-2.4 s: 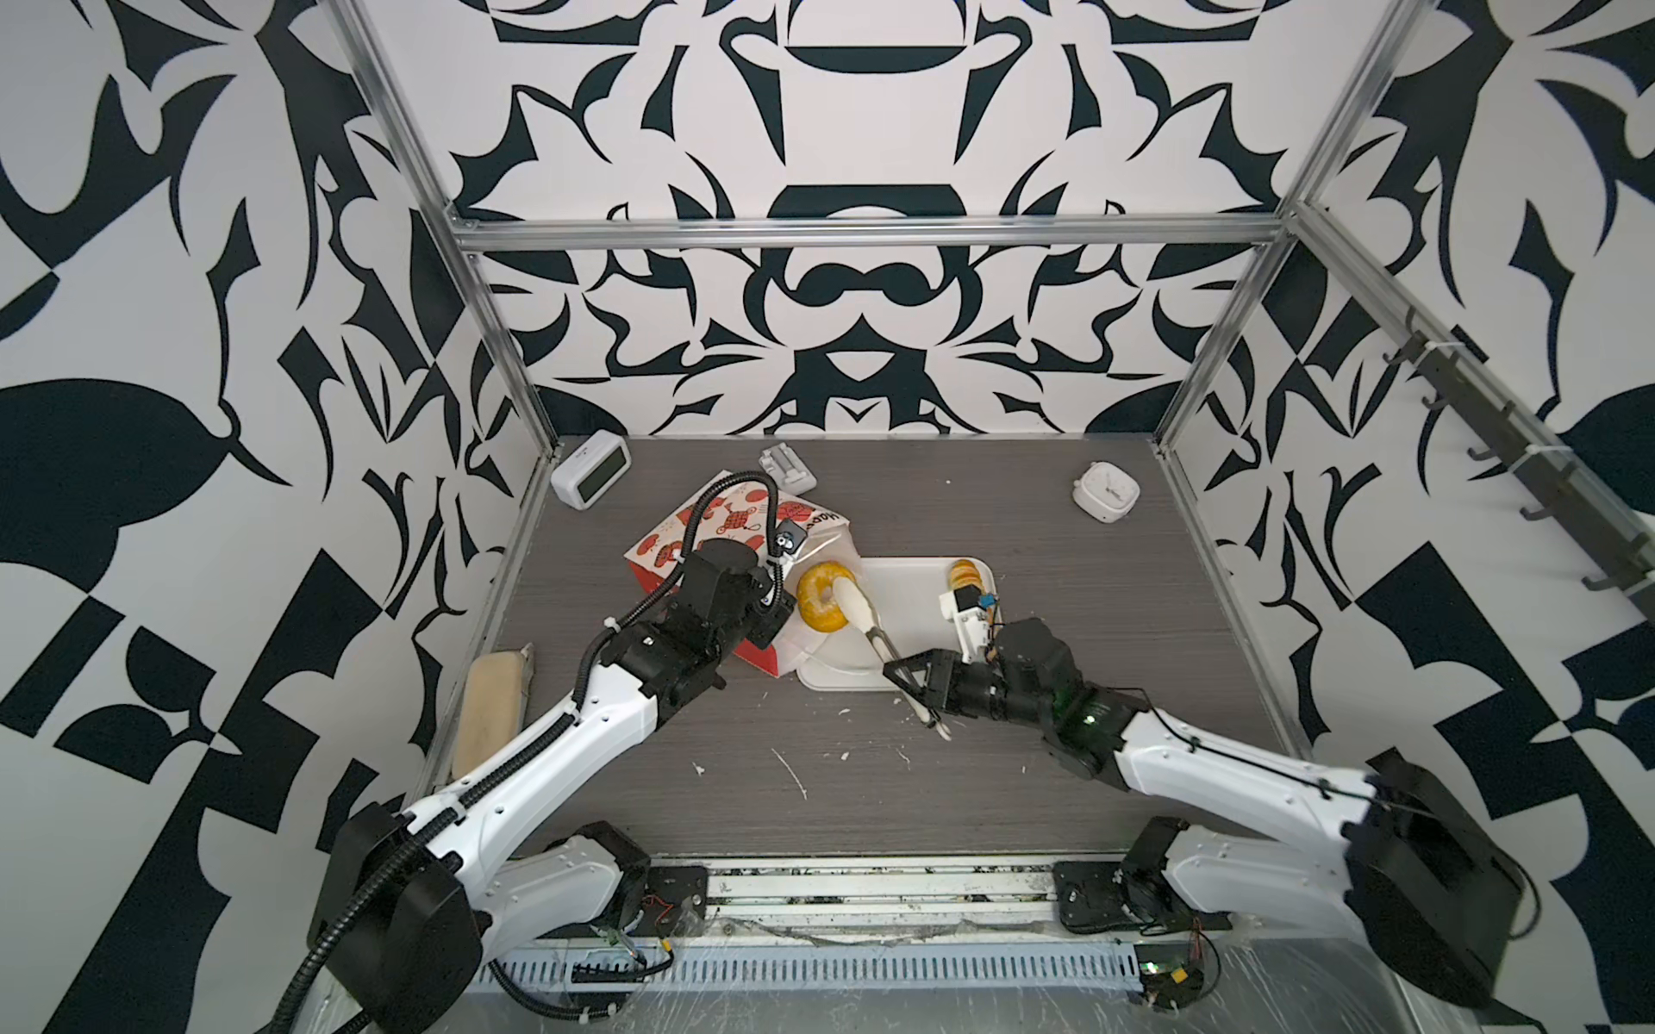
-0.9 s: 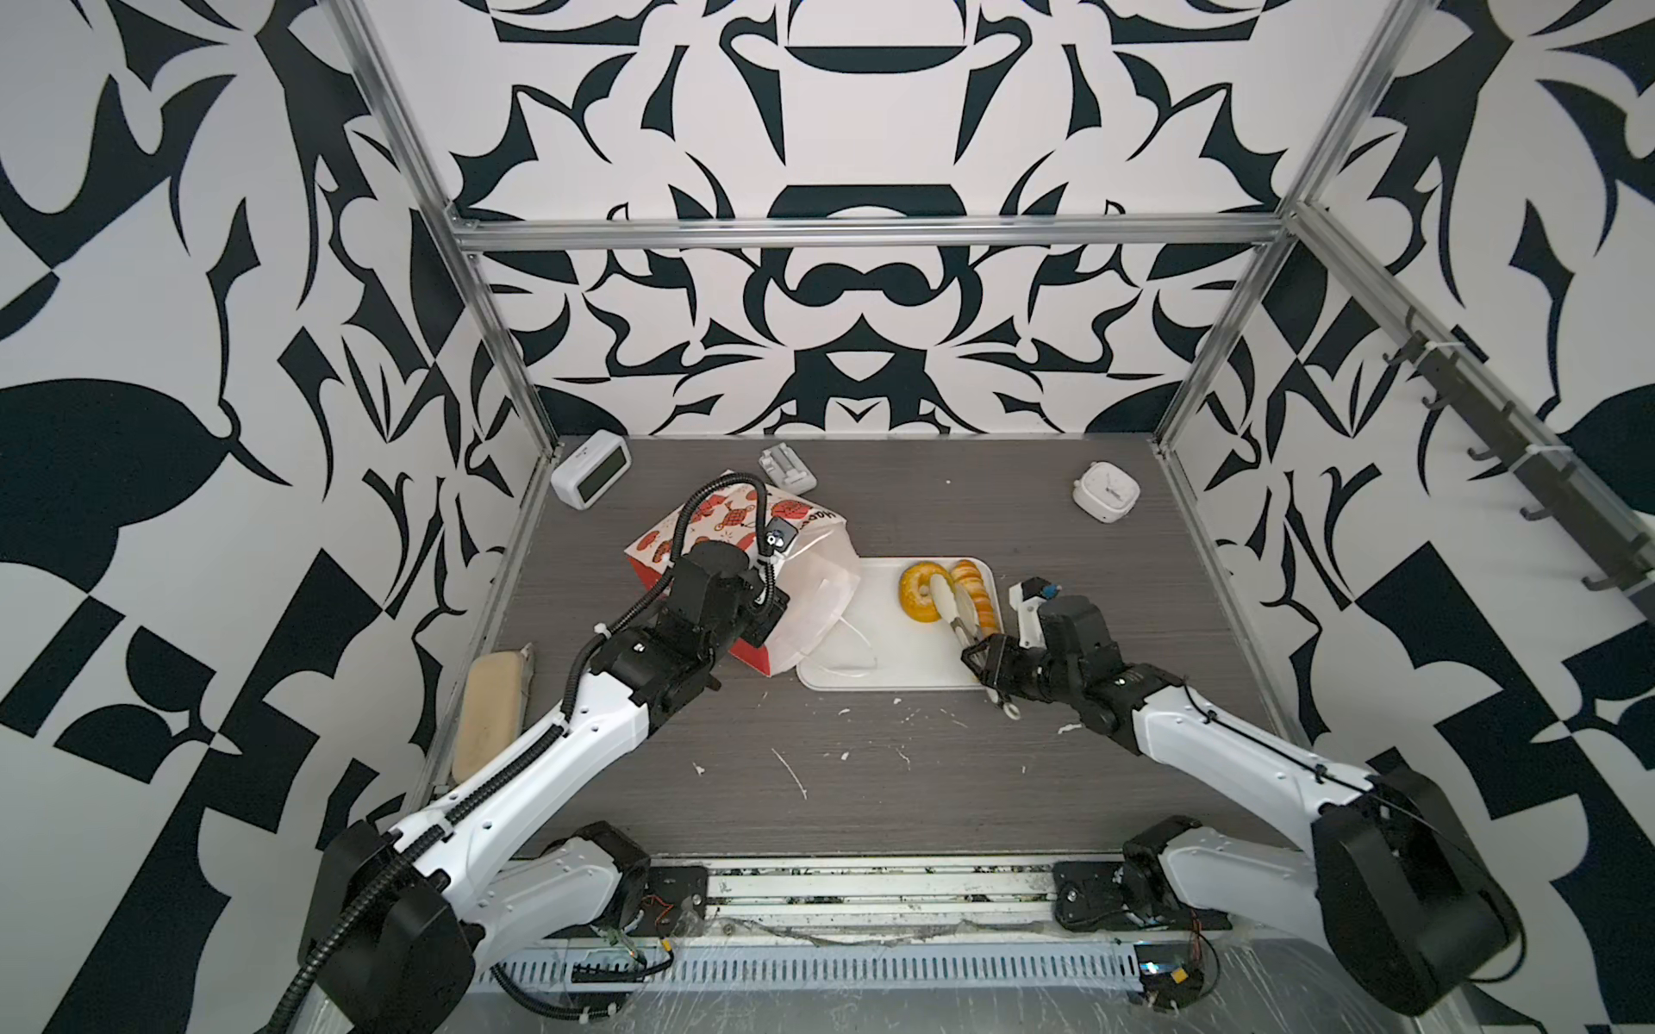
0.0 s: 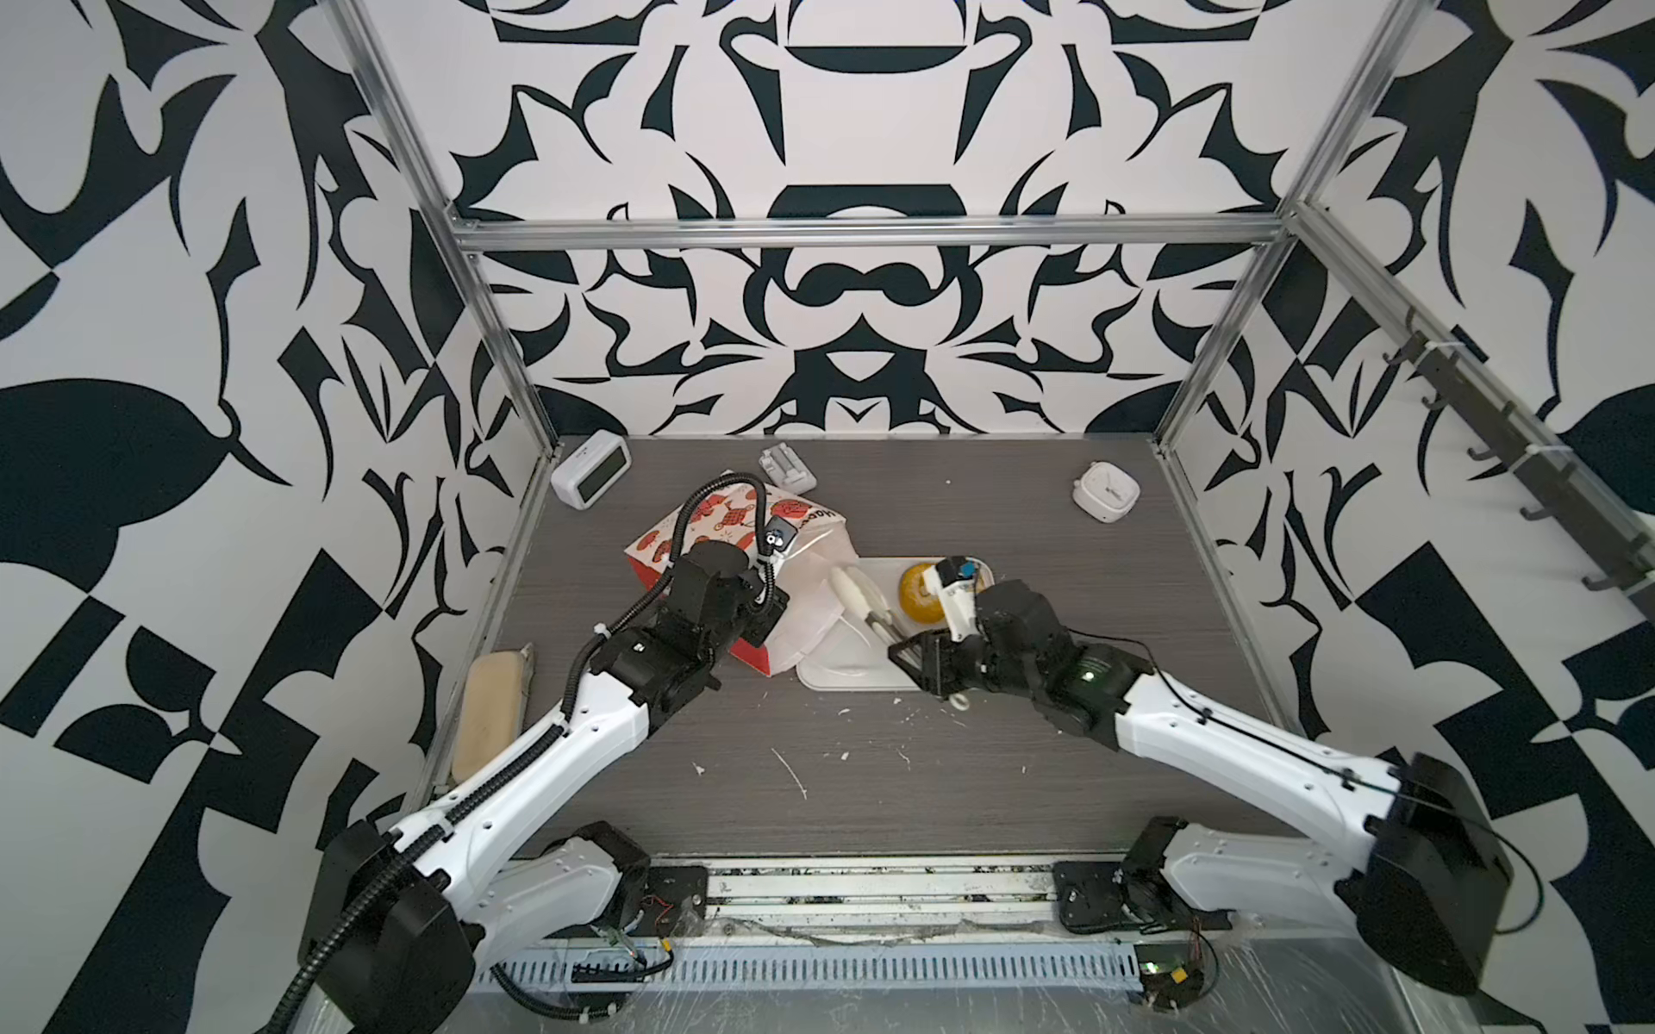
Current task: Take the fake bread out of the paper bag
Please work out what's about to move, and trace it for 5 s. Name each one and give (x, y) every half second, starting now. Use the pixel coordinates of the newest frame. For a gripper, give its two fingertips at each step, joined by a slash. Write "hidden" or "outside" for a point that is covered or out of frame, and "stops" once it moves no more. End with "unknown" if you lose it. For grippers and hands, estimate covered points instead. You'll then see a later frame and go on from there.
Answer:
white-tipped tongs: (890, 631) (791, 618) (776, 604) (765, 596) (763, 595) (777, 601) (819, 617) (873, 642) (928, 685) (981, 726) (991, 719)
short twisted bread: hidden hidden hidden hidden hidden hidden hidden (821, 573) (867, 609) (914, 657) (932, 662)
robot's right gripper: (891, 651)/(910, 647) (799, 638)/(818, 639) (775, 613)/(794, 620) (768, 612)/(786, 621) (759, 608)/(771, 614) (782, 614)/(793, 619) (828, 628)/(839, 632) (875, 660)/(885, 662) (937, 707)/(947, 705) (983, 744)/(997, 741) (1000, 739)/(1015, 738)

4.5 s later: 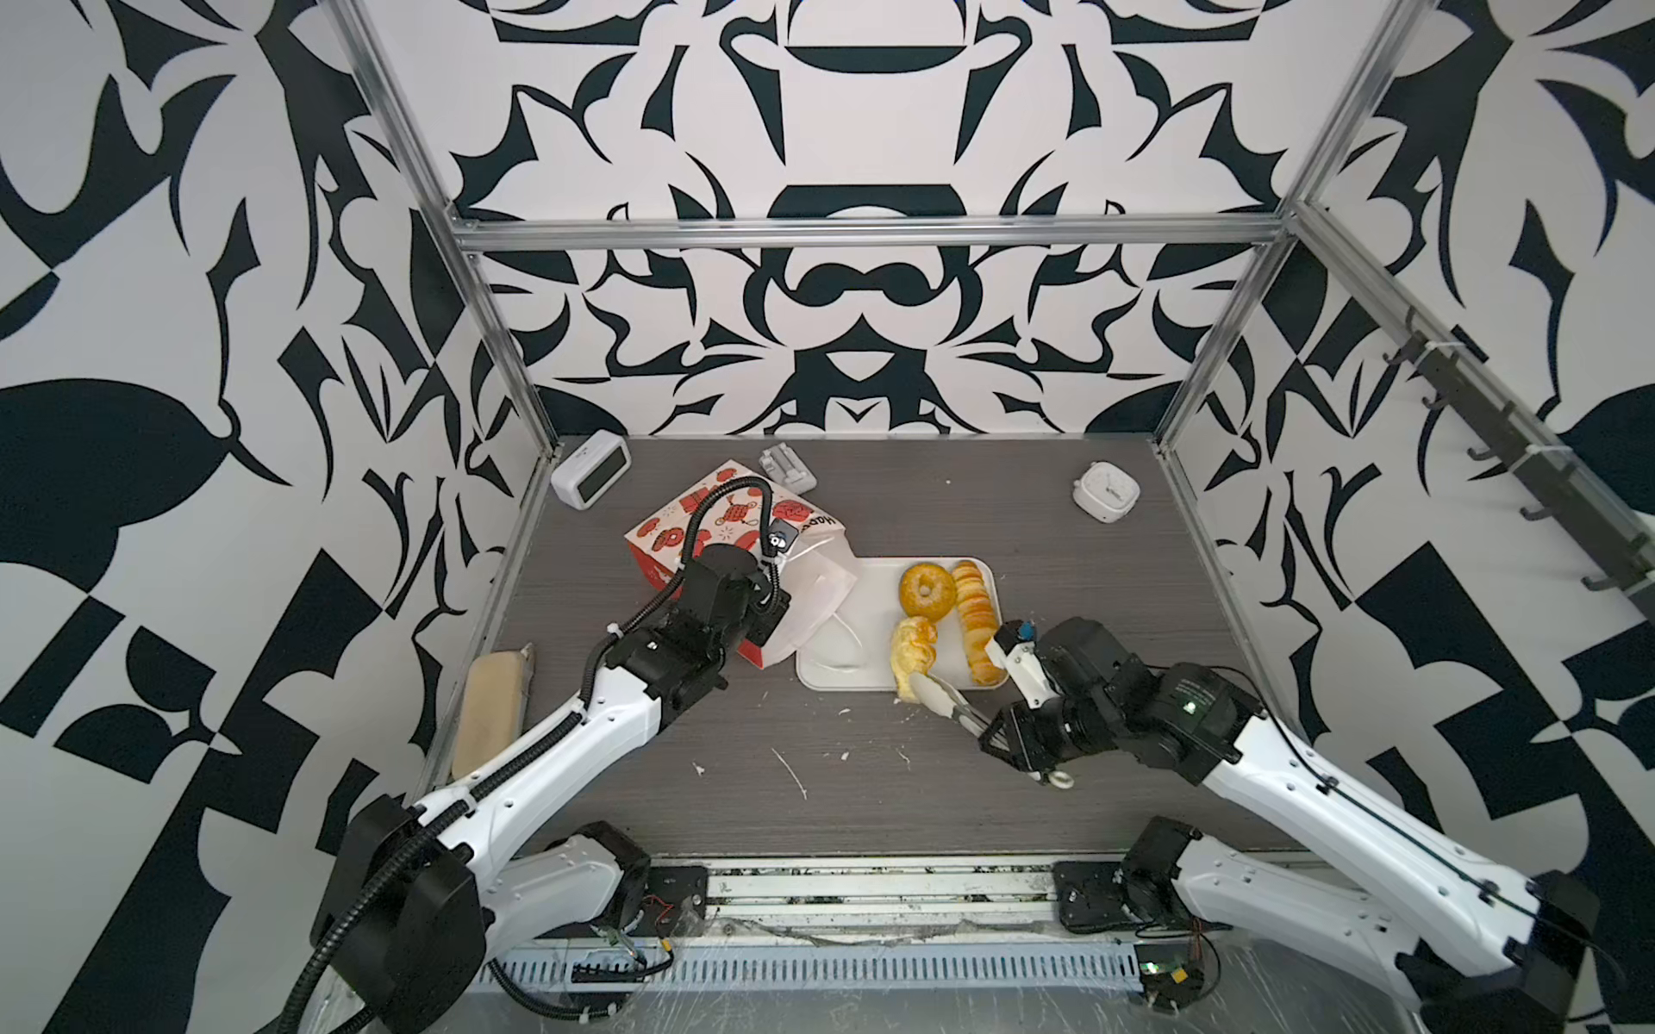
white-tipped tongs: (980, 726) (991, 719) (987, 708) (985, 688) (977, 670) (951, 674) (955, 686) (967, 681) (967, 677) (938, 661) (866, 626)
robot's right gripper: (982, 743)/(996, 739) (1001, 740)/(1016, 738) (986, 720)/(1002, 722) (969, 699)/(991, 706) (990, 681)/(1010, 685) (940, 691)/(957, 693) (955, 692)/(972, 694) (965, 695)/(983, 698) (973, 698)/(991, 700) (953, 682)/(967, 683) (866, 663)/(879, 661)

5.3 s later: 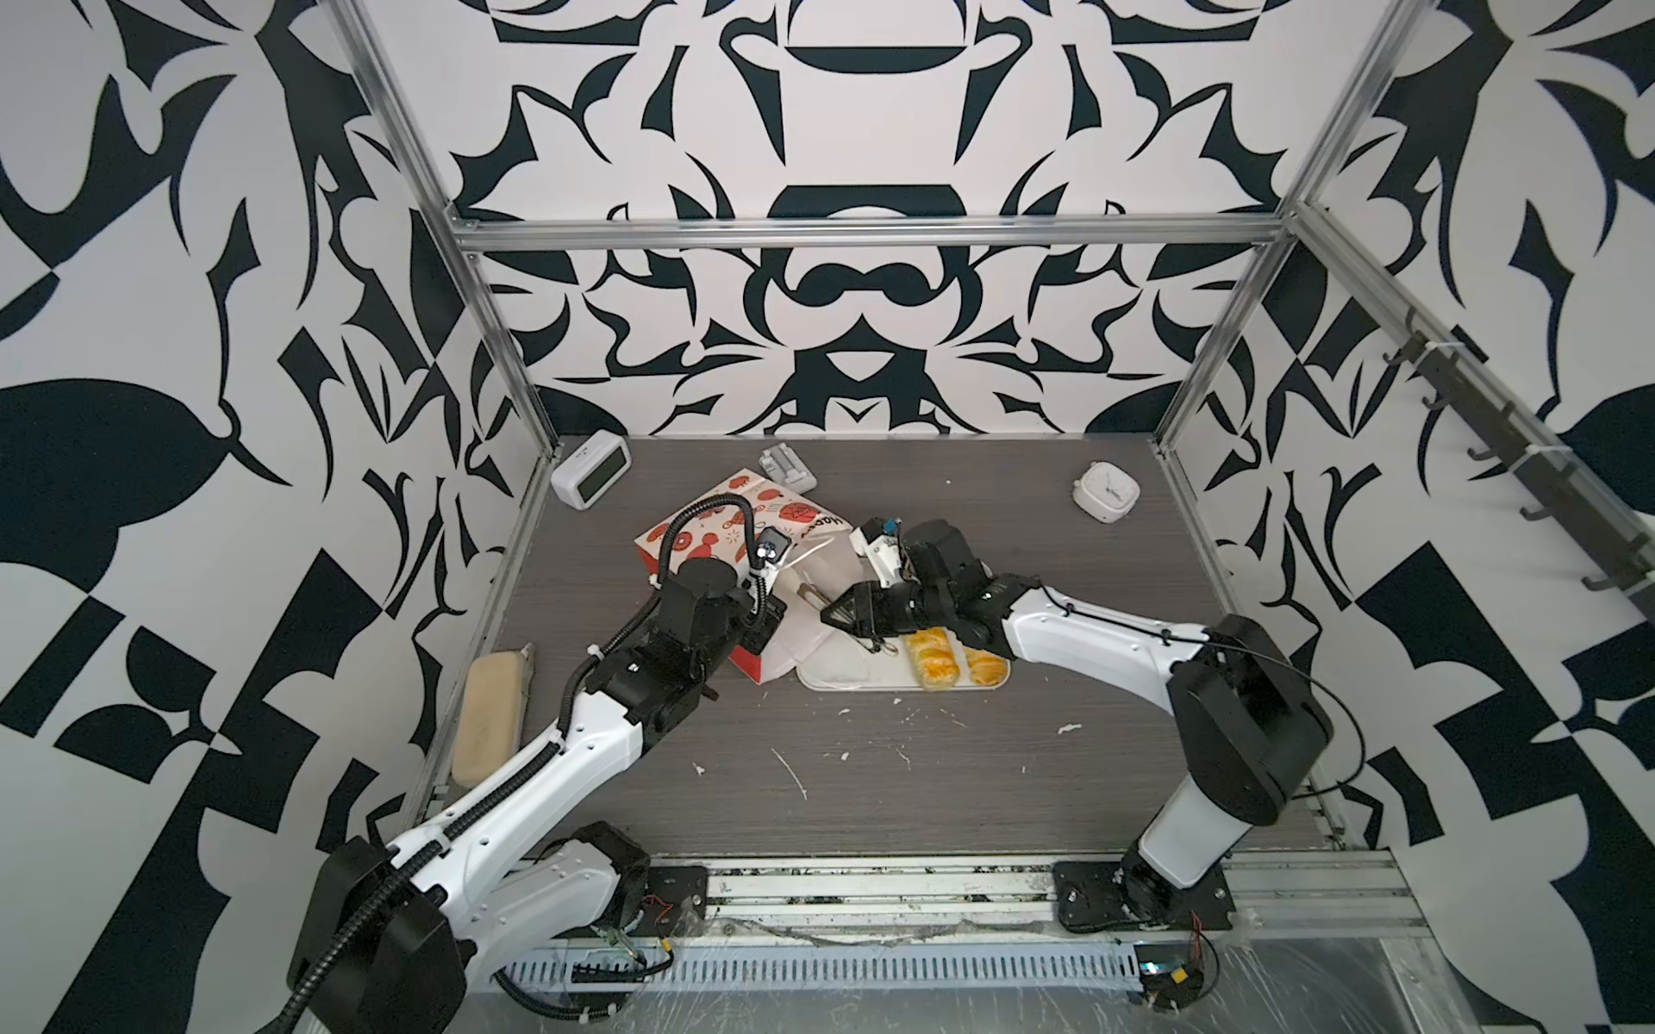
red and white paper bag: (750, 569) (745, 569) (734, 569) (744, 572) (747, 574) (751, 574) (755, 574) (755, 574) (757, 575) (771, 576) (797, 575)
white-tipped tongs: (822, 605) (791, 600) (778, 618) (804, 623) (798, 635) (776, 635) (773, 629) (775, 626) (795, 627) (837, 633) (875, 644)
robot's right gripper: (821, 618)/(834, 618) (793, 616)/(811, 617) (784, 639)/(804, 634) (813, 654)/(834, 651) (801, 657)/(821, 653) (778, 653)/(801, 646) (770, 655)/(792, 649) (773, 654)/(788, 650) (794, 651)/(807, 647) (837, 656)/(849, 652) (885, 664)/(896, 660)

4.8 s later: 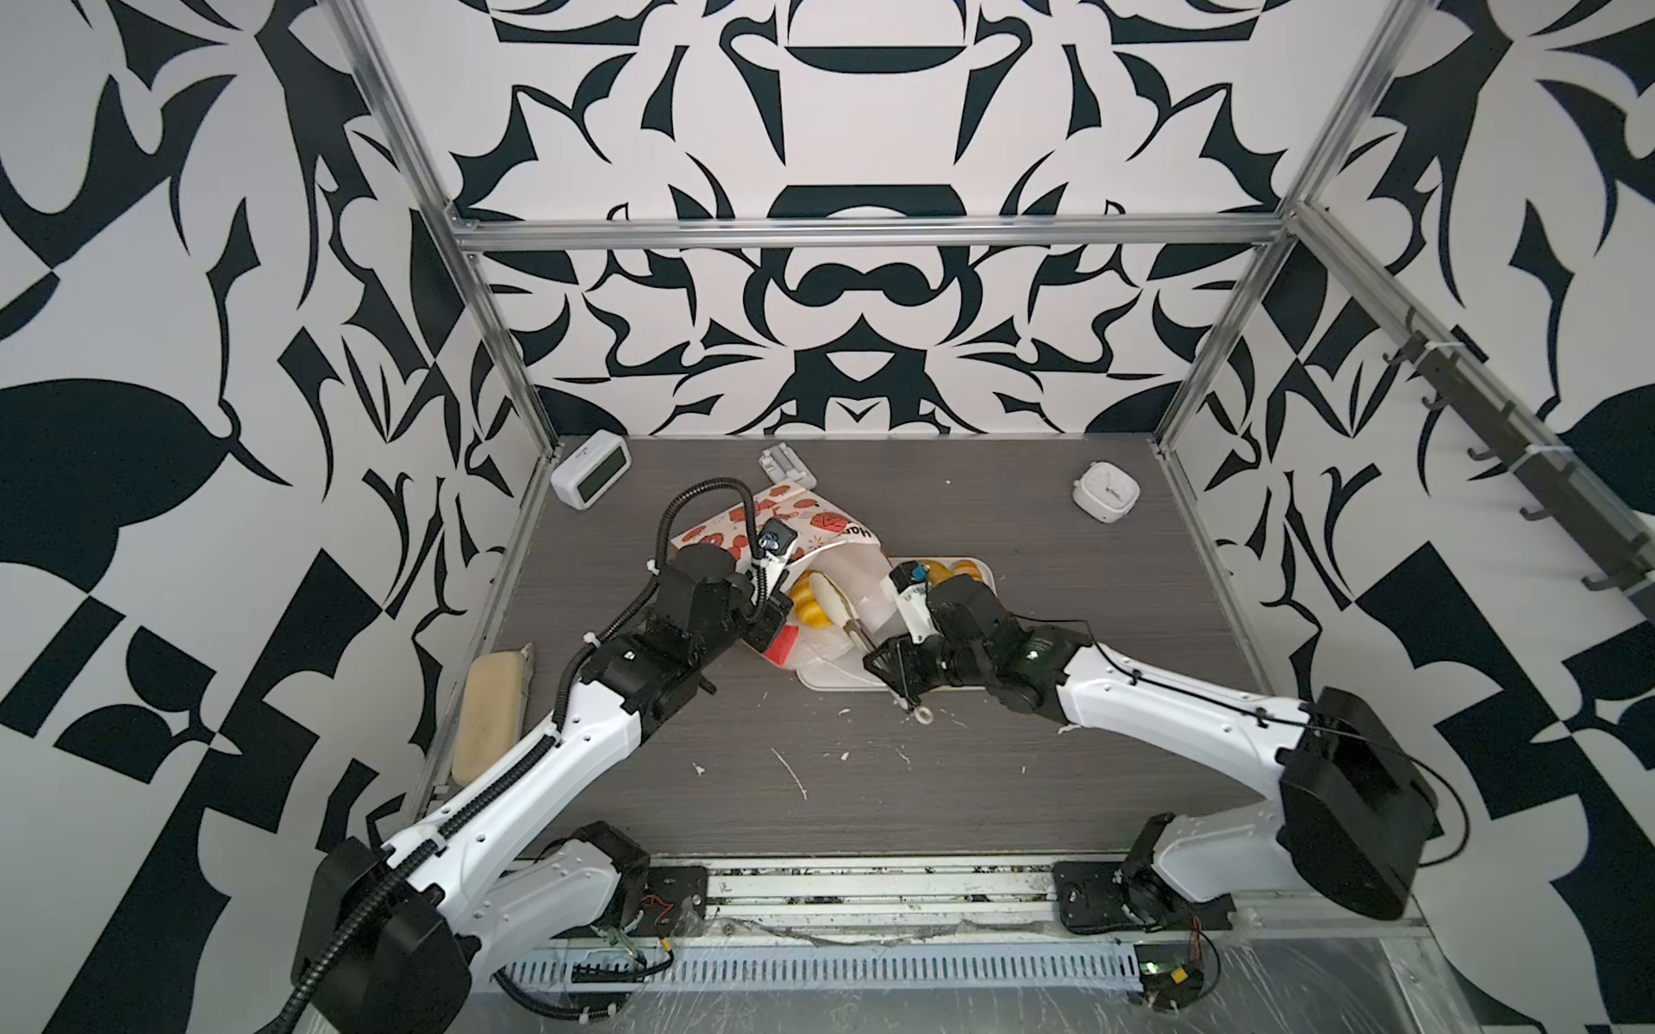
red and white paper bag: (786, 576) (814, 573) (809, 567) (784, 560) (772, 557) (767, 557) stops
white-tipped tongs: (864, 641) (891, 648) (875, 644) (837, 628) (822, 613) (828, 591) stops
robot's right gripper: (866, 663)/(877, 659) (909, 668)/(919, 663) (876, 673)/(888, 669) (834, 645)/(845, 642) (823, 635)/(835, 632) (826, 618)/(837, 615) (832, 610)/(844, 607) (827, 608)/(838, 605) (811, 601)/(822, 599) (837, 579)/(847, 579) (833, 600)/(844, 600)

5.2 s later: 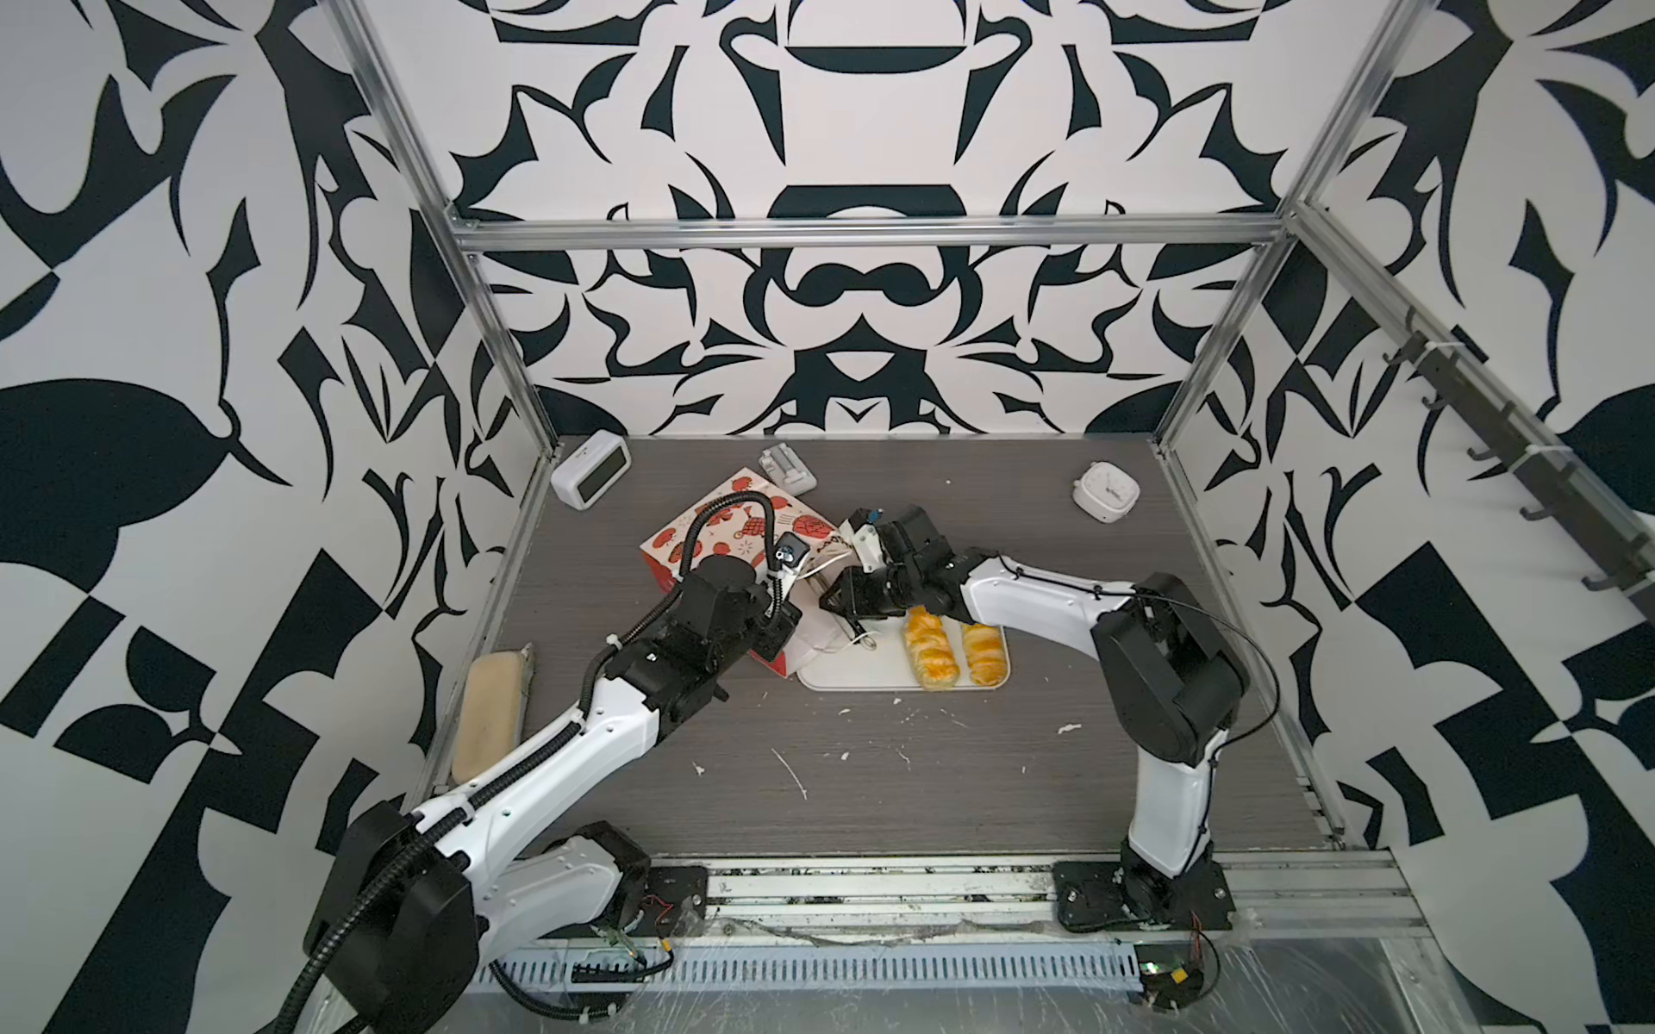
white-tipped tongs: (815, 584) (804, 576) (789, 579) (802, 579) (809, 571) (819, 560) (847, 576) (908, 634) (958, 629) (938, 632) (914, 634)
round striped bun: hidden hidden hidden hidden hidden hidden hidden (850, 594) (896, 574) (888, 590) (870, 602)
robot's left gripper: (789, 584)/(790, 585) (789, 581)/(791, 583) (781, 578)/(783, 579) (777, 574)/(779, 576) (778, 572)/(780, 574) (779, 571)/(780, 572) (781, 571)/(782, 572) (778, 566)/(780, 568) (763, 556)/(765, 557) (749, 546)/(751, 547) (745, 544)/(747, 545)
robot's right gripper: (821, 603)/(832, 603) (810, 594)/(821, 594) (796, 599)/(807, 598) (812, 594)/(824, 591) (819, 584)/(830, 582) (823, 568)/(833, 568) (848, 583)/(857, 585) (906, 656)/(915, 657) (967, 645)/(978, 643) (932, 648)/(944, 647) (906, 652)/(918, 651)

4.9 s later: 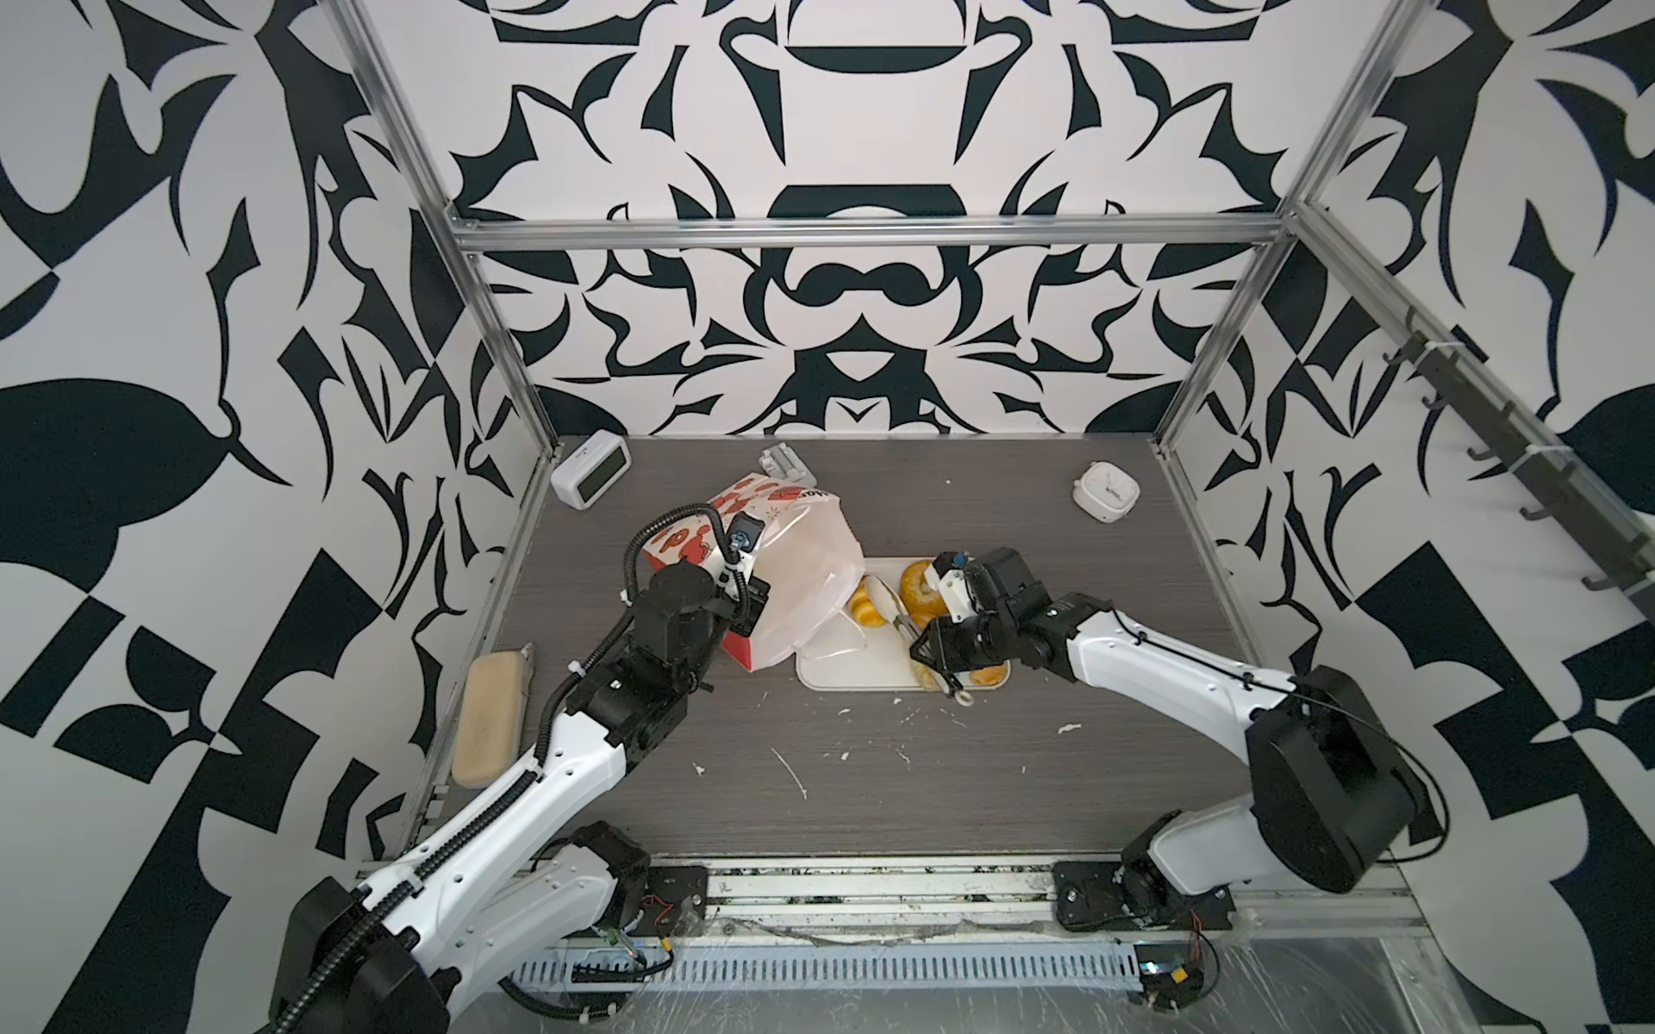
white-tipped tongs: (913, 636) (917, 627) (922, 623) (930, 637) (942, 670) (931, 667) (953, 644) (906, 645) (838, 624) (796, 628) (773, 631)
robot's left gripper: (746, 544)/(748, 545) (745, 544)/(747, 545) (745, 544)/(747, 545) (745, 544)/(747, 545) (746, 545)/(748, 546) (746, 546)/(748, 547) (753, 551)/(755, 552) (771, 564)/(772, 566) (777, 573)/(778, 574) stops
robot's right gripper: (911, 654)/(923, 653) (914, 640)/(930, 638) (917, 637)/(939, 634) (930, 639)/(947, 637) (945, 685)/(957, 683) (931, 681)/(943, 679) (947, 670)/(959, 667) (913, 649)/(924, 646) (836, 636)/(845, 633) (803, 644)/(816, 641) (775, 647)/(796, 641)

